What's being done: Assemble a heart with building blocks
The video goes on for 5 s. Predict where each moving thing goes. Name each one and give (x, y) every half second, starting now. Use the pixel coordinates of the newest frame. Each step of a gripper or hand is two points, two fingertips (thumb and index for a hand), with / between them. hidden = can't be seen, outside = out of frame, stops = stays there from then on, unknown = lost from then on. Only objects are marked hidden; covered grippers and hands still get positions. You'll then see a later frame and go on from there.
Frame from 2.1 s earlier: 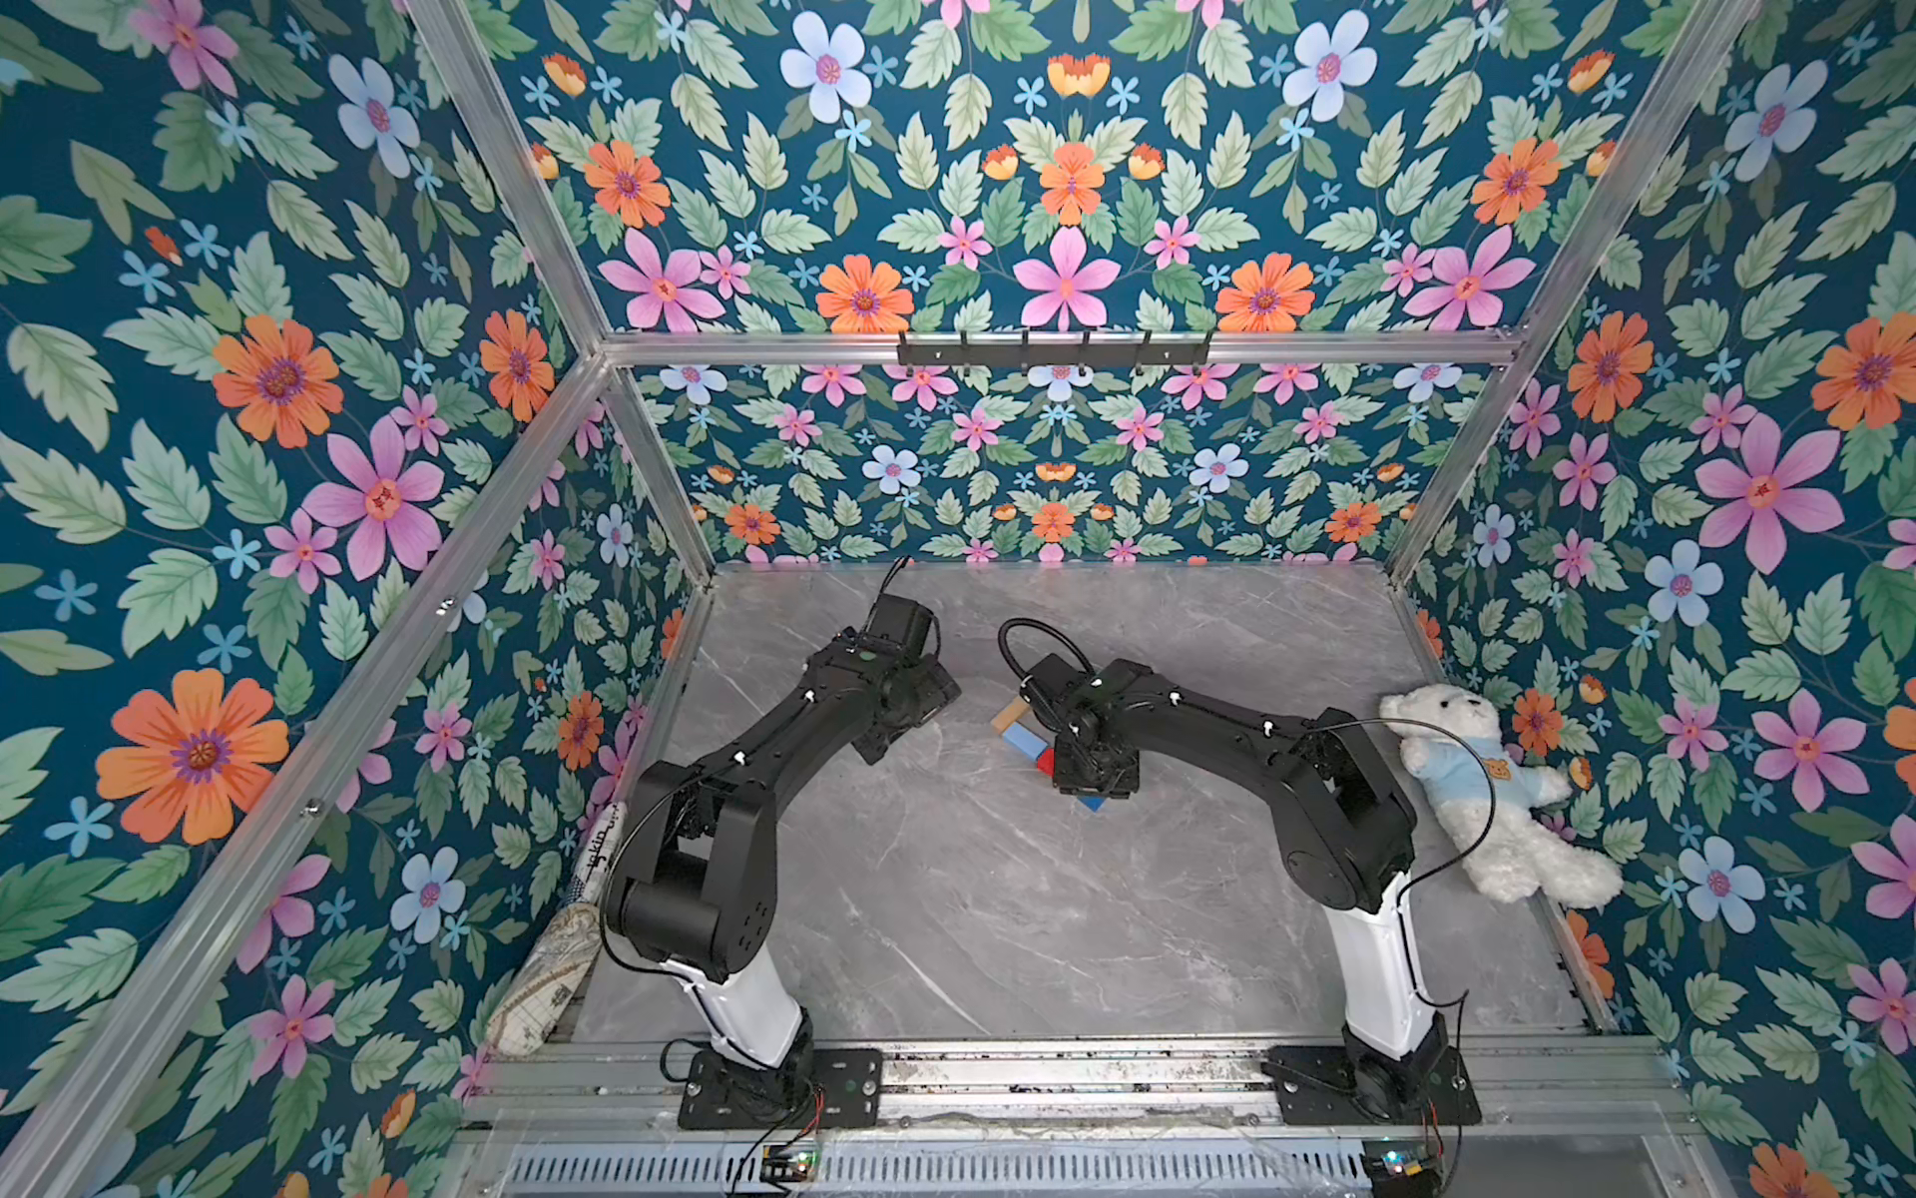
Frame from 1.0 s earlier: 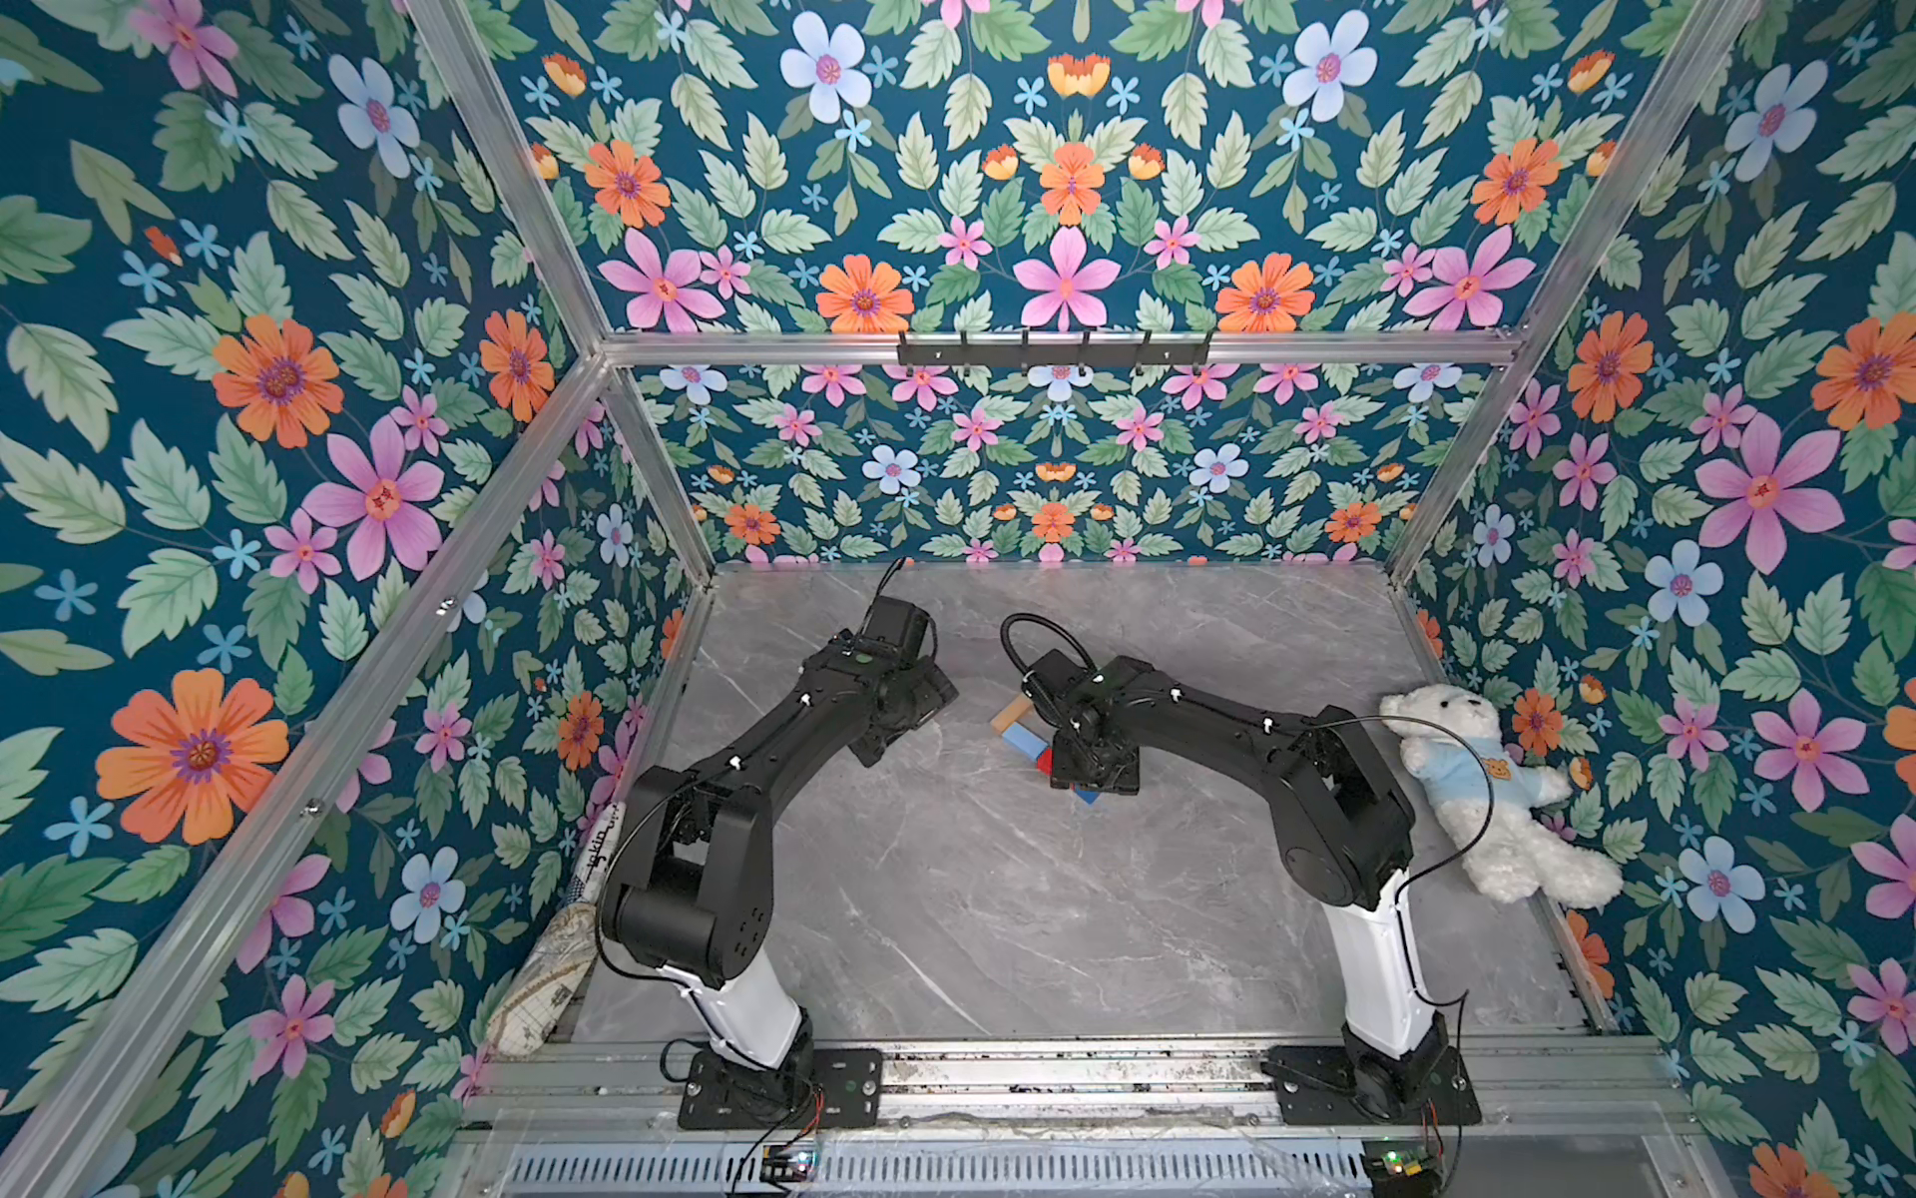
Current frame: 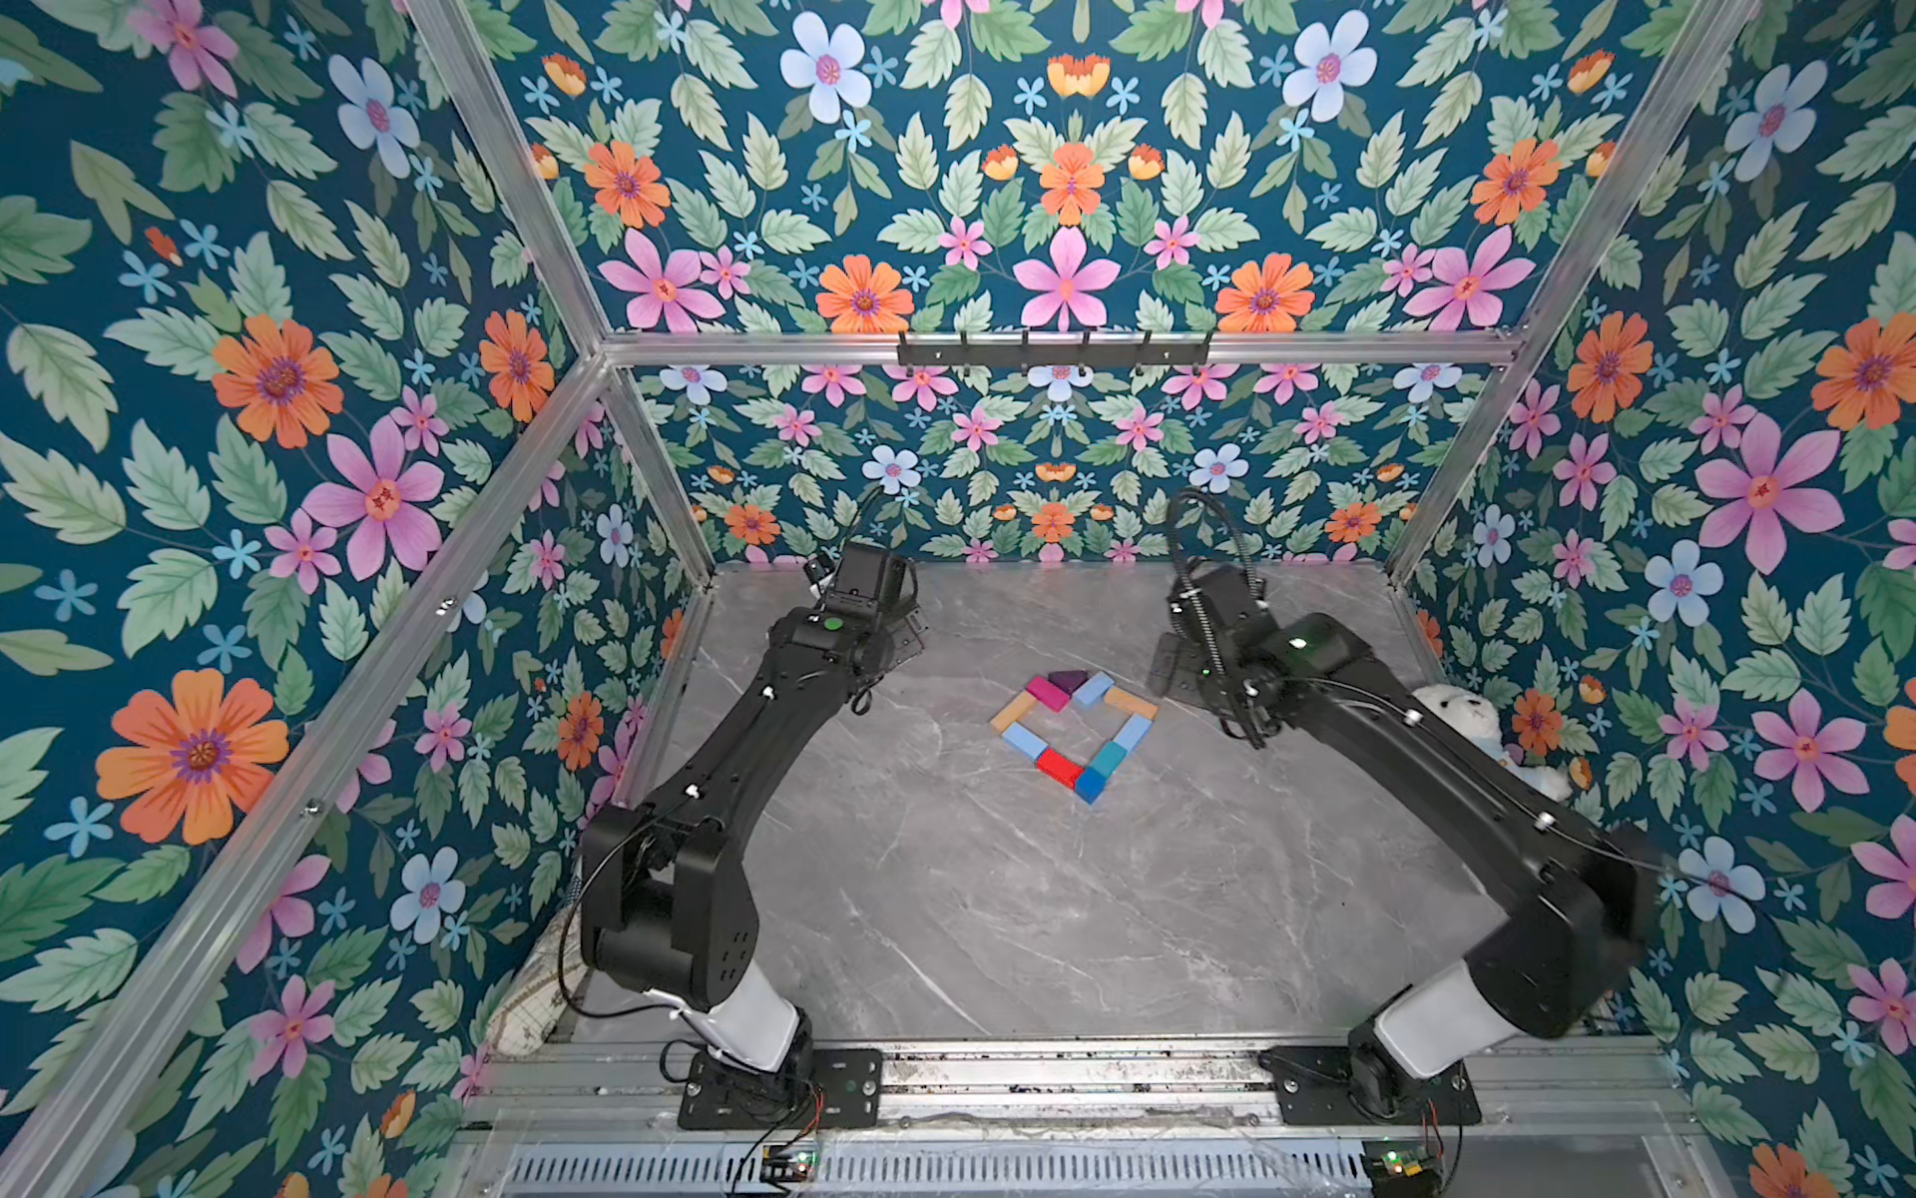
robot's left gripper: (845, 667)/(910, 627) (723, 731)/(795, 700) (713, 765)/(778, 742) (750, 727)/(821, 715) stops
robot's right gripper: (1165, 673)/(1243, 699) (1361, 755)/(1432, 806) (1316, 767)/(1394, 793) (1304, 710)/(1377, 727) (1325, 722)/(1398, 745) stops

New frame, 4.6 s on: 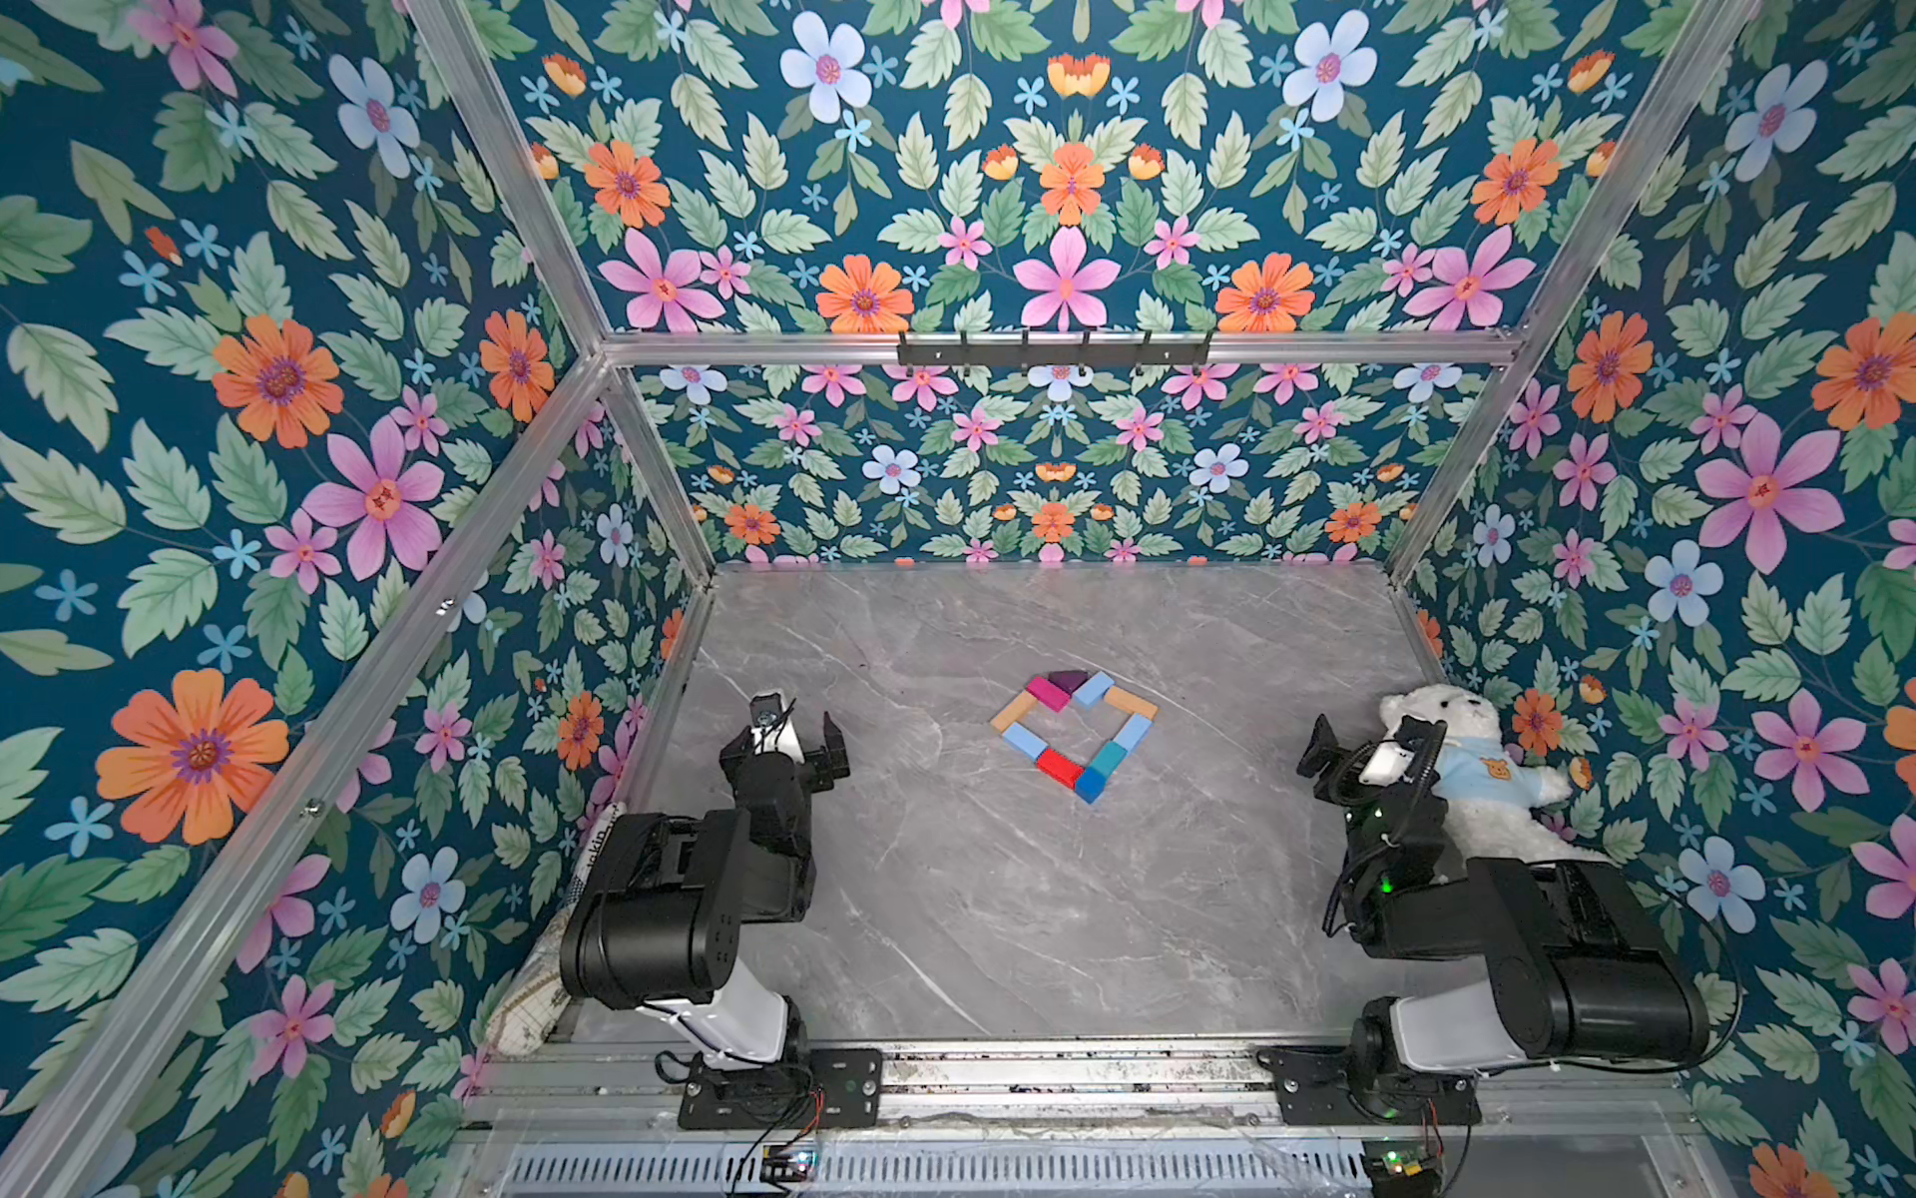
white teddy bear: (1488, 797) (1485, 793) (1483, 789) (1711, 758) (1263, 1048) hidden hidden hidden hidden hidden hidden
hand on the left: outside outside outside outside outside (578, 955)/(542, 928) (591, 913)/(560, 891) (608, 860)/(584, 845) outside outside outside
hand on the right: outside outside (1545, 830)/(1515, 860) (1785, 884)/(1703, 902) outside outside outside outside outside outside (1545, 919)/(1569, 893)

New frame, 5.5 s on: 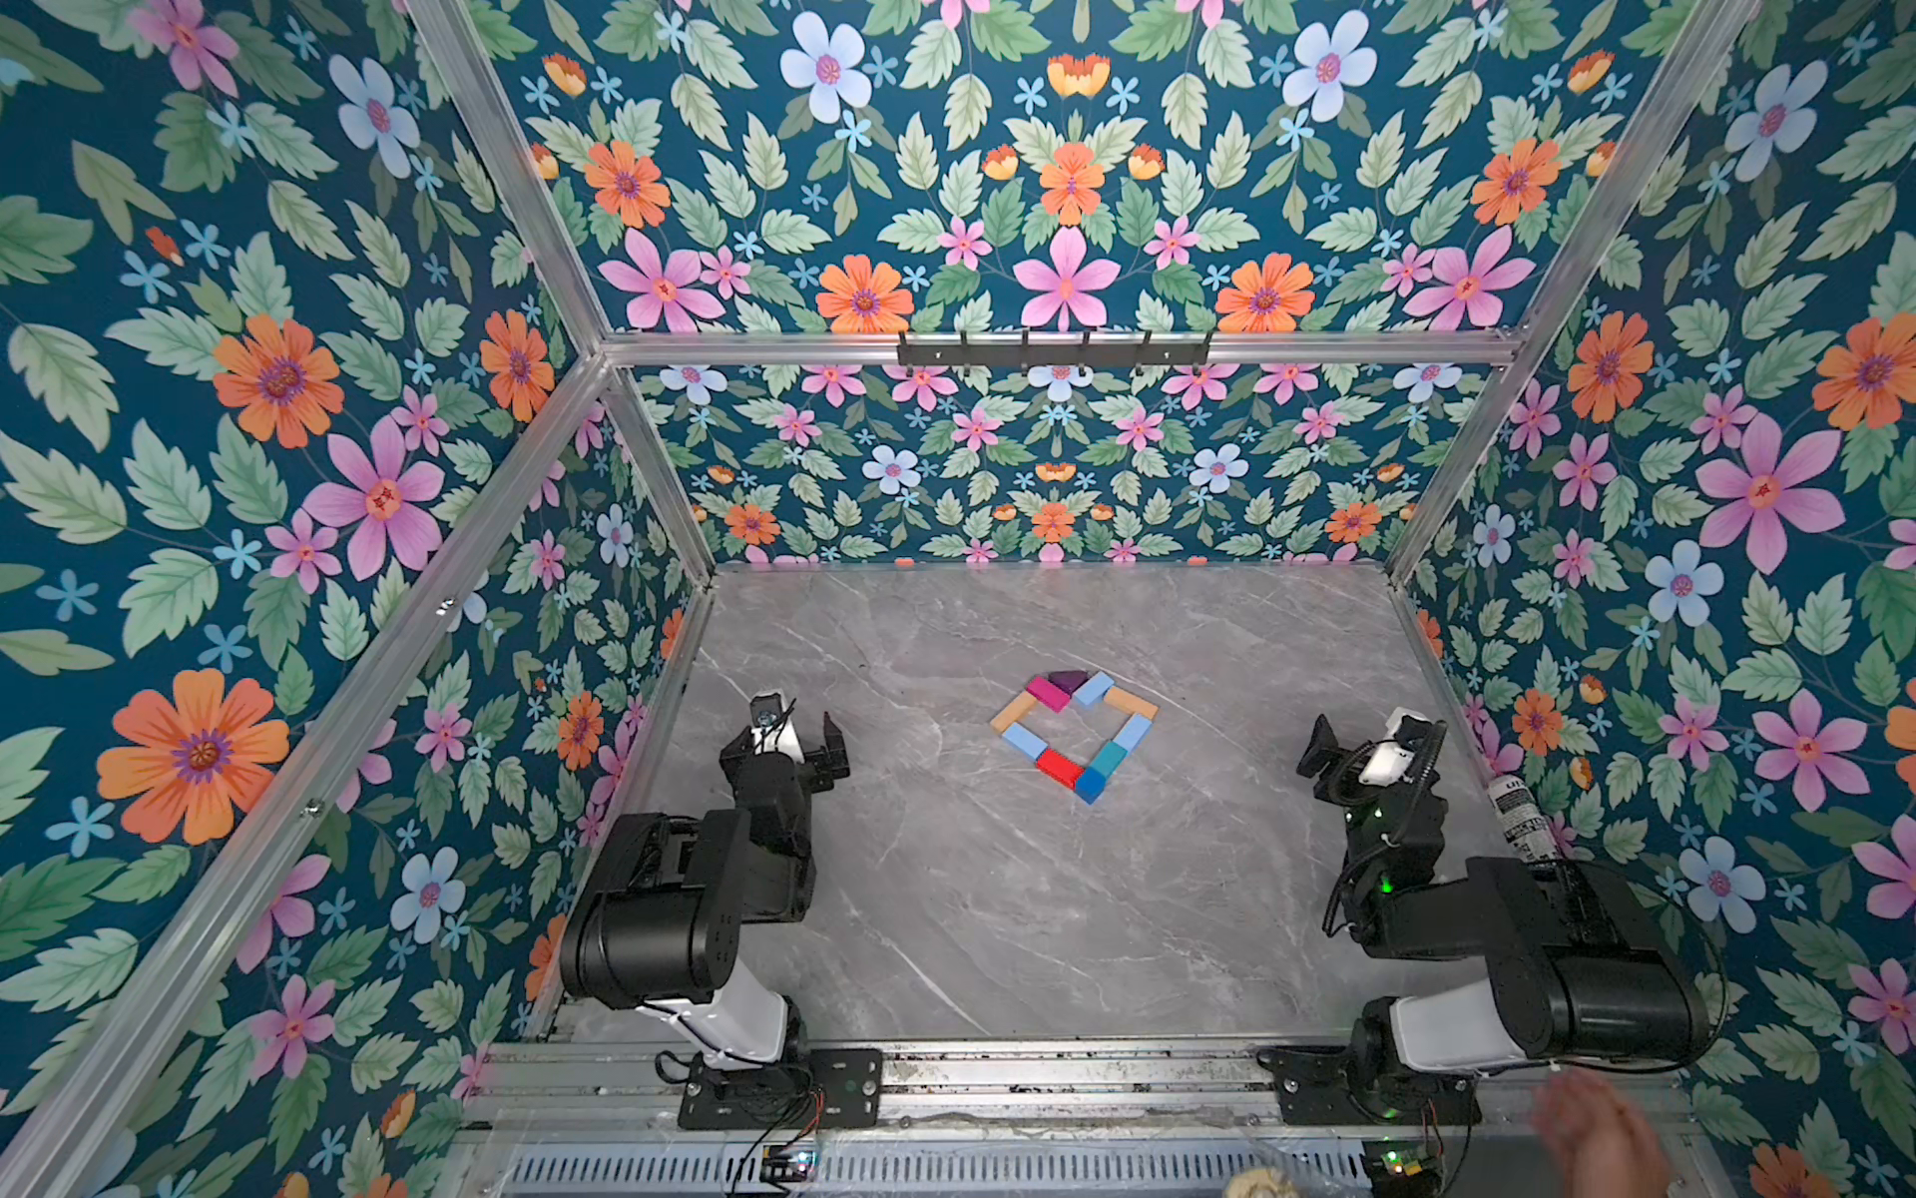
beige patterned pouch: (1263, 1186) (1644, 1141) hidden hidden hidden hidden hidden hidden hidden hidden hidden
hand on the left: outside outside outside outside outside (609, 925)/(572, 913) (598, 898)/(567, 882) (581, 898)/(548, 863) outside outside (1041, 724)/(1029, 691)
hand on the right: (1542, 1114)/(1569, 1072) (1602, 1129)/(1640, 1090) outside outside outside outside outside outside outside outside (1078, 719)/(1087, 686)

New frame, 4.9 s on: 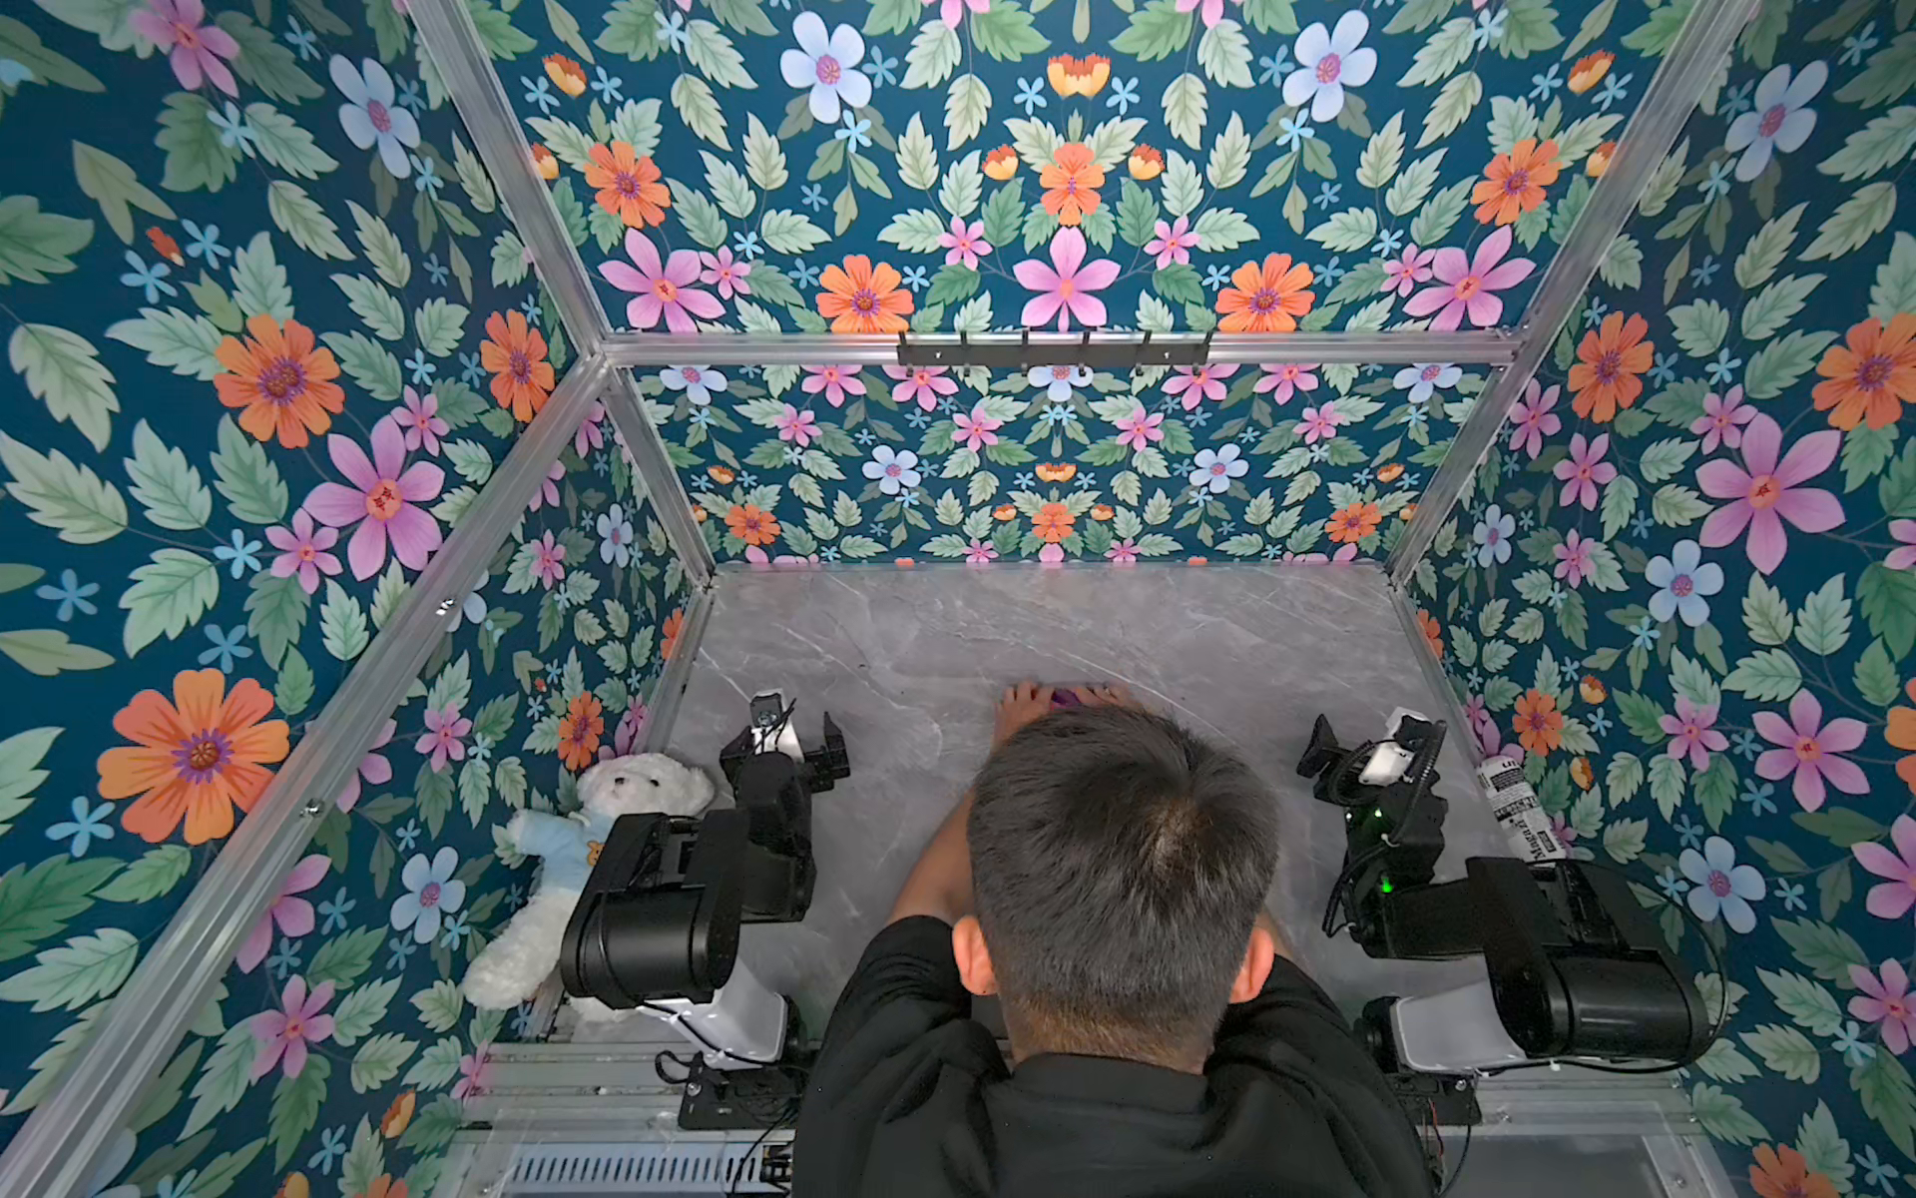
magenta block: (1045, 698) hidden (952, 719) stops
hand on the left: (1051, 719)/(1039, 686) (1003, 746)/(988, 713) (967, 752)/(943, 710) (962, 777)/(946, 740) (991, 860)/(970, 827) (991, 881)/(964, 842) (976, 857)/(946, 821) (996, 916)/(966, 876) (1012, 903)/(981, 860) (999, 845)/(964, 807) (981, 820)/(949, 772)
hand on the right: (1078, 719)/(1087, 686) outside (1111, 734)/(1132, 698) (1151, 731)/(1171, 698) outside outside outside outside outside outside outside

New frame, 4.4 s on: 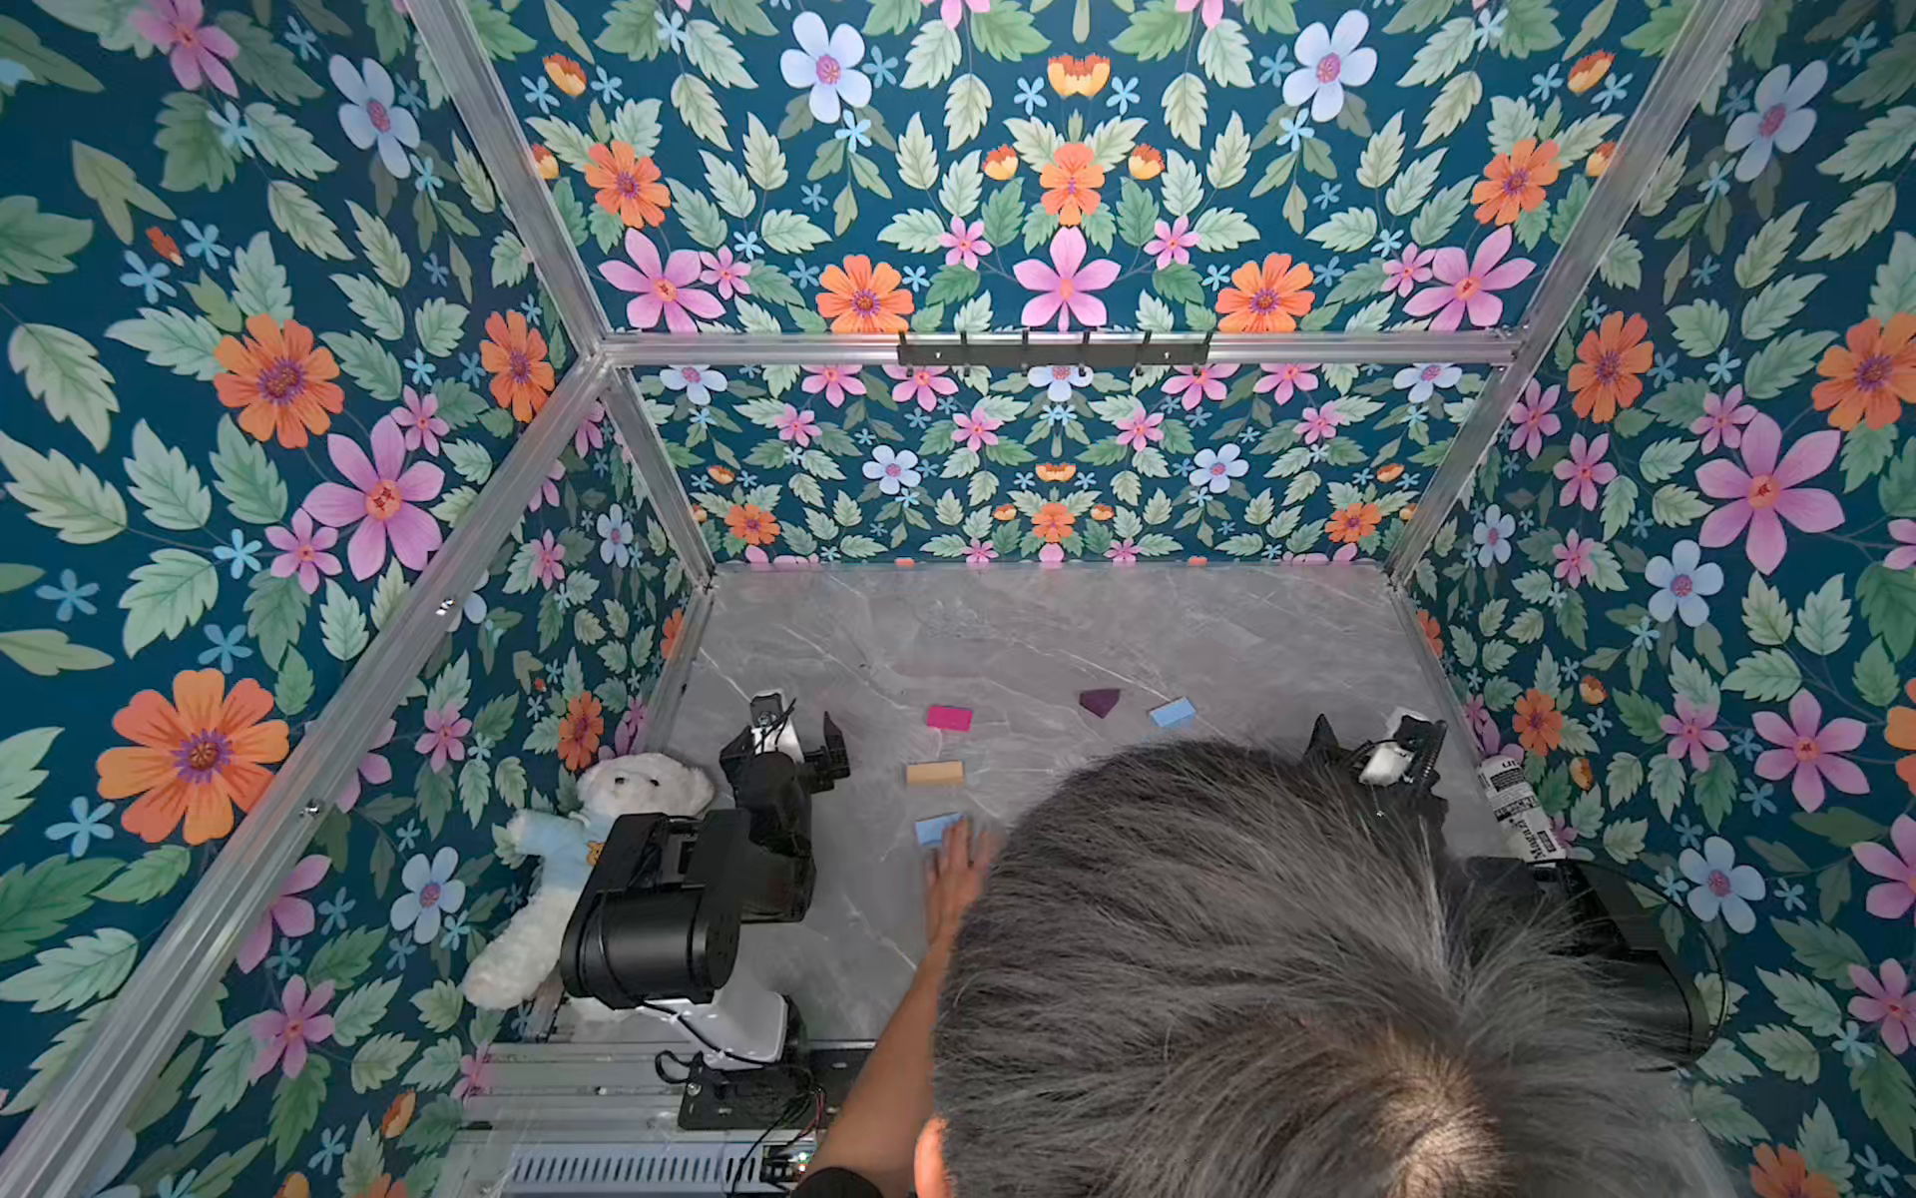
light blue block: (940, 827) hidden hidden hidden hidden hidden hidden (907, 785) stops
hand on the left: (1003, 851)/(967, 815) (985, 825)/(952, 779) (967, 800)/(937, 743) (961, 788)/(928, 737) (961, 788)/(928, 737) (962, 788)/(928, 737) (964, 788)/(928, 737) (1012, 800)/(966, 746) outside outside outside

